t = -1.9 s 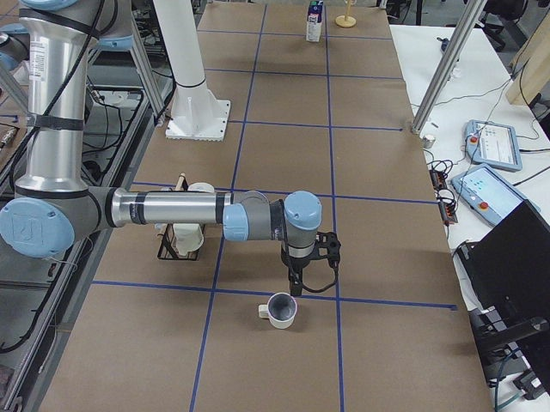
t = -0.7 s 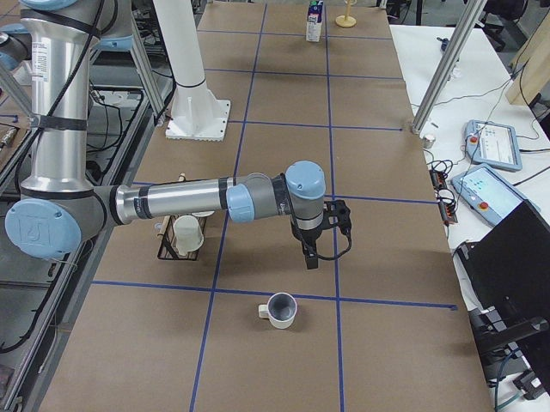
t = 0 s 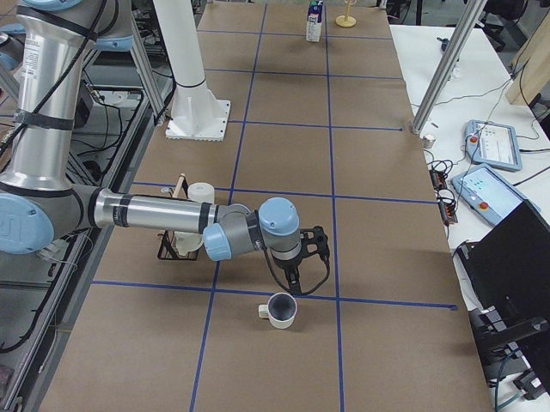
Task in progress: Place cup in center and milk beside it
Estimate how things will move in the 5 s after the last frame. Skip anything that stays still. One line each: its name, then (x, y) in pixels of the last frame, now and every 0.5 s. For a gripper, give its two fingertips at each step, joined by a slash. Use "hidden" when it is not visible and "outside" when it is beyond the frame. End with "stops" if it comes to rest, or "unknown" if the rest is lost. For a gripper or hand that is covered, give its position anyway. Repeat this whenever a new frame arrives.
white mug with dark interior: (280, 311) (280, 311) (280, 311) (282, 310) (304, 275) (316, 206) (325, 147) (313, 135) (301, 124) (293, 117) (292, 116)
robot's right gripper: (290, 260)/(296, 289) (281, 274)/(285, 301) (276, 286)/(280, 302) (277, 301)/(277, 302) (304, 262)/(304, 263) (335, 192)/(335, 193) (322, 134)/(322, 135) (302, 117)/(302, 117) (295, 109)/(295, 109) (291, 108)/(291, 109) (295, 93)/(295, 100)

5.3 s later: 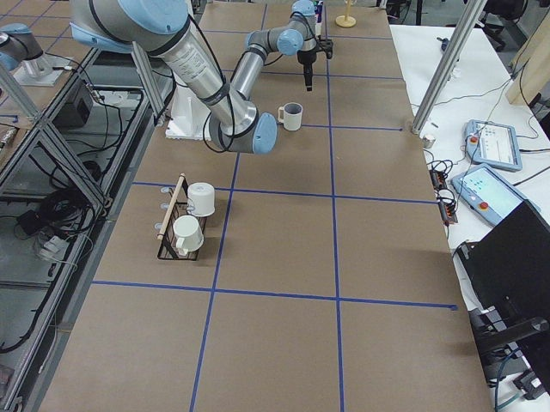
robot's left gripper: outside outside outside outside outside outside outside/(312, 4) (320, 5)/(315, 12) (319, 11)/(314, 17) (317, 13)/(312, 19) (315, 15)/(312, 19)
robot's right gripper: (310, 80)/(310, 93) (343, 105)/(349, 121) (345, 181)/(360, 200) (303, 266)/(316, 293) (290, 278)/(298, 308) (290, 270)/(296, 300) stops

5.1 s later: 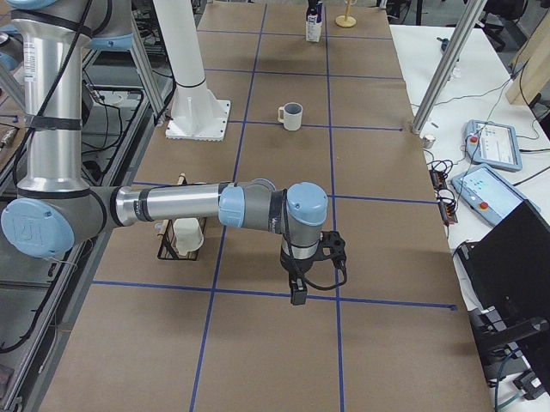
blue and white milk carton: (315, 21) (315, 19) (309, 34) (302, 51) (295, 69) (290, 85) (292, 92) (293, 96) stops
robot's left gripper: (315, 15)/(312, 19) (316, 11)/(313, 14) (315, 11)/(313, 14) (308, 35)/(308, 37) (296, 58)/(296, 63) (291, 74)/(292, 80) (294, 81)/(295, 87) (296, 84)/(296, 90) (297, 74)/(298, 84) (303, 52)/(302, 62) (318, 20)/(313, 30)

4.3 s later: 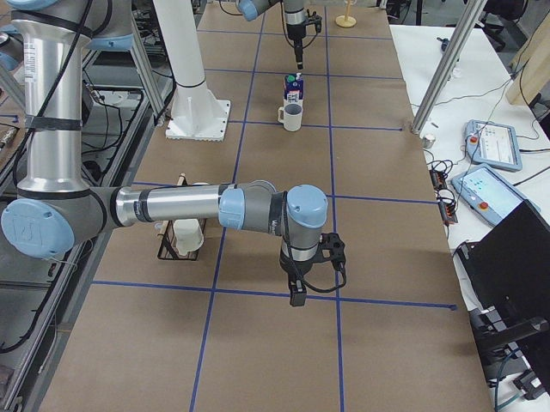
robot's left gripper: (300, 62)/(300, 72) (312, 33)/(308, 43) (317, 3)/(313, 12) outside outside stops

